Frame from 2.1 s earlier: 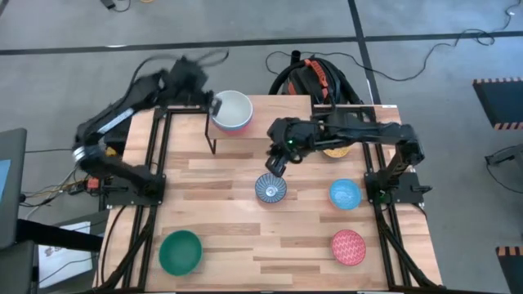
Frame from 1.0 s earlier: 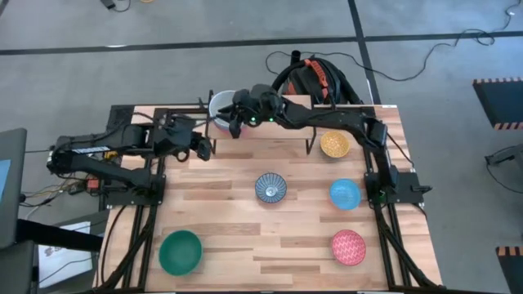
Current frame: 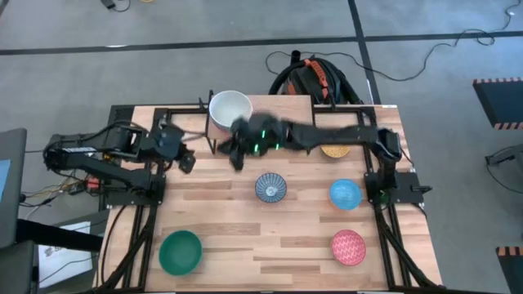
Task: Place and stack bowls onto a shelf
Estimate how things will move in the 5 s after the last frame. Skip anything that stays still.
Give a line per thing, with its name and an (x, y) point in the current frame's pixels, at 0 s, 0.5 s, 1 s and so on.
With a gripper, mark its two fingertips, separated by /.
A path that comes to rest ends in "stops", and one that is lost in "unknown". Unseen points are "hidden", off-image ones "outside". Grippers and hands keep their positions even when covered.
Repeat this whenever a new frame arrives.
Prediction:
green bowl: (181, 252) (181, 252) (183, 252) (188, 251) (193, 251) (195, 253) (200, 249) (208, 236) (217, 224) (225, 204) (233, 183)
robot's left gripper: (189, 146)/(195, 152) (186, 193)/(188, 201) (184, 219)/(187, 227) (173, 236)/(177, 244) (175, 237)/(179, 245) (175, 236)/(179, 244) (175, 233)/(180, 241) (178, 221)/(183, 229) (181, 206)/(187, 214) (202, 179)/(208, 187) (216, 161)/(222, 173)
robot's right gripper: (216, 150)/(218, 146) (211, 213)/(213, 208) (207, 238)/(211, 230) (198, 250)/(203, 241) (206, 243)/(210, 236) (207, 242)/(209, 239) (207, 238)/(208, 238) (214, 226)/(214, 225) (225, 205)/(225, 204) (242, 176)/(243, 175) (249, 161)/(250, 160)

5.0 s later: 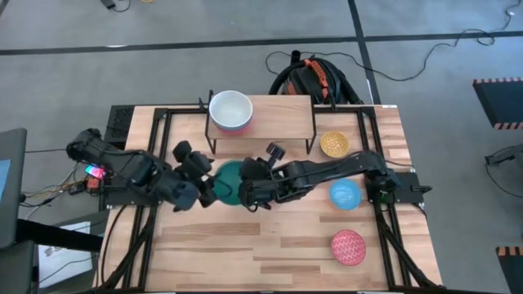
green bowl: (233, 183) (238, 173) (242, 166) (235, 148) (226, 100) (230, 106) (229, 108) (228, 108) (229, 110) stops
robot's left gripper: (216, 161)/(222, 173) (223, 158)/(226, 165) (230, 152)/(230, 152) (224, 130)/(224, 130) (209, 80)/(209, 80) (218, 94)/(218, 94) (221, 96)/(221, 96) (216, 97)/(216, 97) (216, 94)/(222, 98) (214, 96)/(219, 103) (224, 139)/(228, 145)
robot's right gripper: (249, 161)/(250, 160) (251, 153)/(252, 152) (254, 150)/(255, 150) (253, 154)/(260, 141) (264, 124)/(273, 113) (265, 116)/(274, 107) (257, 118)/(264, 109) (233, 120)/(238, 111) (234, 119)/(238, 110) (249, 125)/(251, 117) (248, 150)/(249, 144)

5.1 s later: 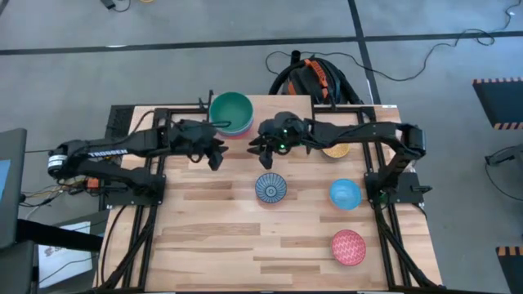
green bowl: (231, 112) (233, 107) (232, 102) stops
white and pale blue bowl: (231, 115) (233, 110) (232, 106) stops
plain pink bowl: (232, 119) (234, 115) (233, 110) stops
robot's left gripper: (225, 142)/(228, 147) (225, 132)/(229, 136) (223, 125)/(226, 128) (218, 128)/(222, 131) (230, 150)/(233, 154) (249, 180)/(253, 184) (248, 195)/(250, 201) (246, 192)/(250, 200) (245, 193)/(250, 200) (242, 198)/(247, 204) (244, 192)/(250, 197)
robot's right gripper: (247, 150)/(249, 144) (249, 132)/(251, 127) (249, 124)/(251, 119) (256, 132)/(258, 126) (270, 162)/(270, 155) (272, 186)/(273, 179) (295, 189)/(300, 184) (332, 208)/(338, 203) (289, 186)/(295, 184) (281, 188)/(287, 186) (285, 190)/(288, 189)

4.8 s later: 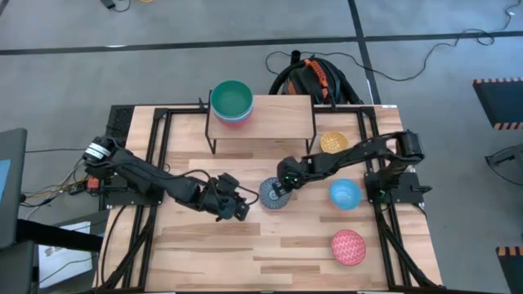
blue striped bowl: (275, 193) (278, 194) (281, 195) (285, 165) (289, 127) (291, 120) (292, 113) (287, 112) stops
robot's left gripper: (241, 194)/(247, 199) (244, 190)/(250, 196) (234, 184)/(238, 190) (231, 178)/(235, 183) (240, 182)/(244, 186) (247, 171)/(251, 176) (249, 157)/(254, 161) (250, 156)/(254, 159) (249, 164)/(253, 168) (248, 169)/(252, 173) (243, 178)/(247, 183)
robot's right gripper: (282, 188)/(286, 186) (288, 191)/(289, 190) (289, 187)/(290, 187) (288, 156)/(289, 155) (297, 121)/(298, 120) (298, 114)/(299, 113) (298, 105)/(299, 104) (292, 105)/(296, 102) (317, 97)/(324, 93) (343, 126)/(350, 125) (343, 137)/(349, 136)

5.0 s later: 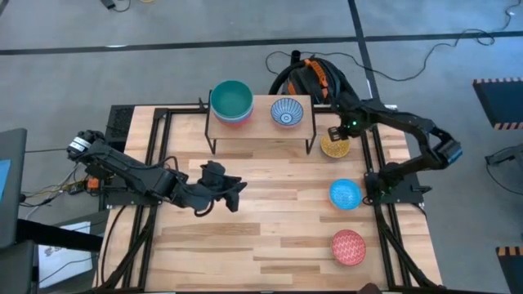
yellow patterned bowl: (334, 145) (331, 145) (328, 150) (327, 167) (320, 189) (308, 196) (292, 198) (277, 200) (266, 202) (260, 213) (254, 222)
robot's left gripper: (243, 178)/(247, 183) (240, 182)/(244, 187) (237, 182)/(242, 188) (239, 182)/(243, 187) (240, 185)/(243, 191) (238, 194)/(241, 199) (250, 200)/(254, 209) (252, 199)/(257, 207) (252, 187)/(258, 194) (246, 196)/(252, 203) (238, 210)/(241, 213)
robot's right gripper: (343, 137)/(349, 136) (340, 146)/(343, 146) (339, 148)/(340, 148) (339, 163)/(340, 163) (330, 185)/(331, 185) (314, 194)/(315, 193) (291, 198)/(292, 198) (278, 197)/(279, 196) (275, 193)/(276, 192) (270, 203)/(271, 202) (261, 217)/(263, 216)

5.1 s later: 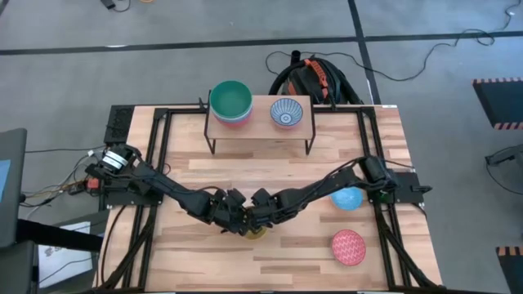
yellow patterned bowl: (253, 224) (247, 223) (244, 220) (255, 193) (273, 152) (278, 136) (283, 119) (286, 108) (285, 105) (284, 111) (284, 111)
robot's left gripper: (238, 210)/(240, 212) (235, 210)/(236, 211) (234, 207)/(234, 207) (247, 189)/(247, 189) (266, 116)/(266, 116) (276, 94)/(277, 94) (277, 95)/(277, 96) (277, 97)/(279, 98) (277, 90)/(280, 92) (275, 98)/(278, 100) (269, 92)/(272, 94)
robot's right gripper: (261, 216)/(263, 215) (273, 222)/(277, 213) (275, 204)/(280, 195) (290, 184)/(297, 176) (313, 165)/(319, 158) (316, 148)/(323, 141) (318, 145)/(325, 138) (318, 143)/(325, 136) (318, 138)/(325, 132) stops

